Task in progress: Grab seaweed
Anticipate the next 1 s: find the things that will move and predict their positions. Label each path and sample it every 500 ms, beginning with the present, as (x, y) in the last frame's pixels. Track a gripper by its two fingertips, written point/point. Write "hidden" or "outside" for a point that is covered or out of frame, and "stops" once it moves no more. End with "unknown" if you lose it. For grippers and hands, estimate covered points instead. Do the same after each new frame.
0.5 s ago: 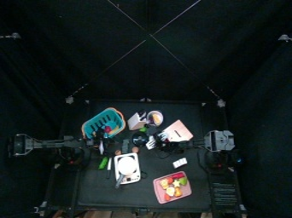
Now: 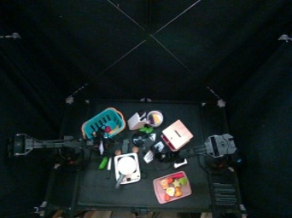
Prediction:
robot's right gripper: (141, 157)/(148, 150) (141, 176)/(146, 167) (142, 177)/(147, 169)

